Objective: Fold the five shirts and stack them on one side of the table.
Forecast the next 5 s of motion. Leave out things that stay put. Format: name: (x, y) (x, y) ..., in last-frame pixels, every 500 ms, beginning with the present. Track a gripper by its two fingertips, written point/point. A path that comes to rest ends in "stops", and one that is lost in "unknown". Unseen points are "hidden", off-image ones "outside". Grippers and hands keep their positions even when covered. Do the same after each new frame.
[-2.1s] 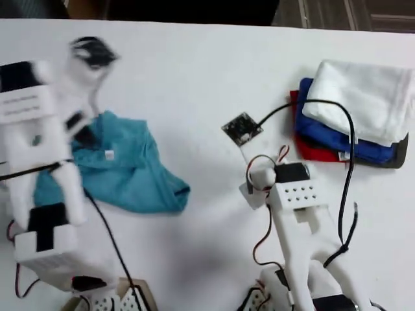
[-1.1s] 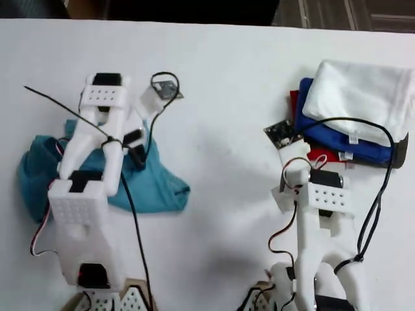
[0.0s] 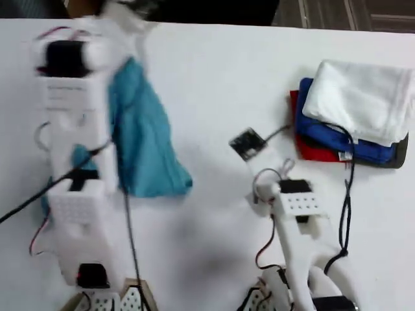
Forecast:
teal shirt: (119, 150) (91, 138) (87, 138) (87, 135) (126, 111) (143, 97) (109, 118) (98, 128) (99, 127) stops
left gripper: (118, 74)/(111, 78) (23, 70)/(16, 79) (16, 69)/(10, 79) (22, 68)/(16, 78) (65, 50)/(58, 57) (67, 26)/(59, 34) (33, 36)/(26, 44) outside outside outside outside
right gripper: (262, 198)/(268, 194) (183, 183)/(189, 178) (135, 174)/(143, 163) (137, 143)/(143, 138) (177, 67)/(183, 62) (200, 53)/(207, 48) (149, 97)/(159, 89) (119, 136)/(135, 118) (113, 148)/(129, 118) (108, 161)/(123, 118) (112, 166)/(124, 123)

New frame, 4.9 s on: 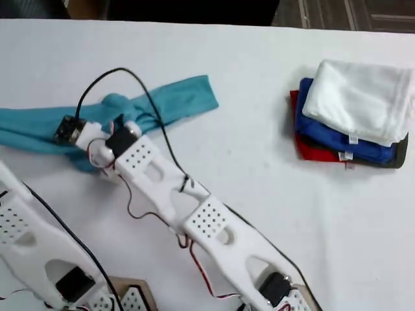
teal shirt: (101, 125) (101, 125) (108, 125) (120, 93) (137, 95) (167, 120) (168, 136) (170, 152) (170, 148) (168, 146) (170, 157)
left gripper: outside outside (1, 109)/(0, 117) (5, 86)/(1, 93) outside outside outside (27, 121)/(19, 127) (46, 95)/(38, 102) (69, 89)/(61, 94) (78, 115)/(70, 119)
right gripper: (109, 167)/(121, 118) (126, 159)/(136, 144) (154, 113)/(160, 108) (209, 45)/(217, 40) (274, 19)/(285, 12) (302, 35)/(314, 26) (298, 50)/(309, 41) (294, 64)/(305, 57) (253, 49)/(263, 42) (225, 58)/(233, 53) (234, 86)/(241, 82)

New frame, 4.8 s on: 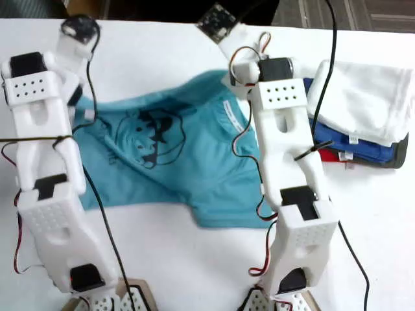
teal shirt: (170, 155) (171, 161) (171, 168) (171, 174) (171, 174) (171, 174) (171, 174) (171, 173) (171, 172) stops
left gripper: (77, 106)/(69, 110) (80, 129)/(72, 133) (81, 159)/(74, 162) (85, 189)/(76, 190) (88, 184)/(73, 184) (83, 160)/(64, 162) (79, 157)/(66, 157) (66, 156)/(58, 155) (71, 145)/(64, 145) (83, 146)/(75, 147) (74, 142)/(66, 143)
right gripper: (231, 78)/(239, 73) (238, 99)/(246, 95) (245, 138)/(252, 134) (248, 189)/(256, 185) (250, 200)/(260, 193) (250, 181)/(265, 172) (238, 155)/(253, 149) (236, 139)/(246, 134) (239, 133)/(246, 129) (239, 132)/(246, 128) (232, 126)/(242, 122)

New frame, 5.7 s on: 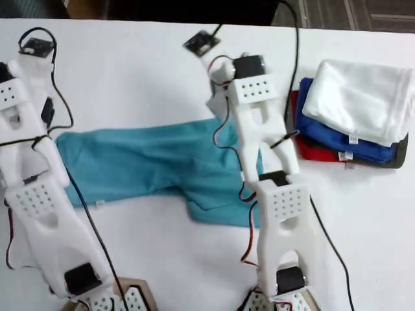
left gripper: (54, 133)/(47, 134) (71, 165)/(63, 166) (82, 193)/(74, 193) (84, 202)/(77, 203) stops
right gripper: (220, 116)/(235, 111) (213, 148)/(228, 140) (220, 191)/(234, 182) (215, 207)/(230, 197) (200, 213)/(214, 201) (203, 213)/(216, 201) (208, 209)/(221, 197) (206, 200)/(219, 189) (202, 191)/(215, 181) (199, 194)/(210, 185) (195, 199)/(204, 191)

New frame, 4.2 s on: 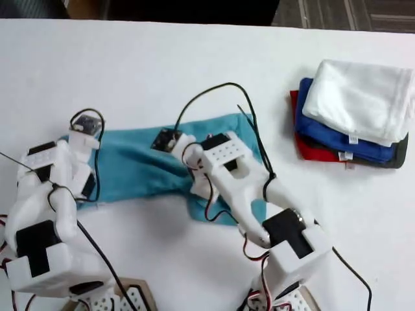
right gripper: (202, 190)/(215, 180) (198, 196)/(208, 187) (194, 201)/(202, 193) (197, 197)/(206, 189) (201, 193)/(210, 185) (197, 205)/(205, 198) (210, 186)/(220, 179) (227, 163)/(238, 156) (246, 148)/(255, 142) (245, 136)/(253, 131) (237, 124)/(245, 120)

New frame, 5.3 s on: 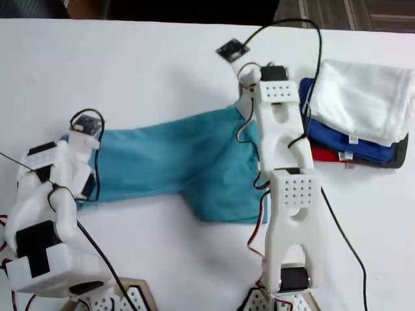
teal shirt: (173, 162) (173, 162) (173, 162) (172, 163) (172, 162) (170, 161) (166, 157) (163, 153) stops
left gripper: (84, 202)/(77, 203) (84, 202)/(77, 203) (84, 202)/(77, 203) (84, 202)/(77, 203) (84, 202)/(77, 203) (84, 202)/(77, 203) (84, 202)/(77, 203) (84, 202)/(77, 203) (84, 202)/(77, 203) (84, 202)/(77, 203) (73, 177)/(65, 176)
right gripper: (245, 113)/(253, 110) (237, 131)/(247, 126) (216, 198)/(226, 189) (213, 223)/(222, 214) (222, 215)/(229, 209) (227, 201)/(233, 197) (220, 173)/(227, 169) (216, 135)/(223, 130) (226, 127)/(236, 122) (237, 145)/(248, 139) (261, 200)/(272, 195)

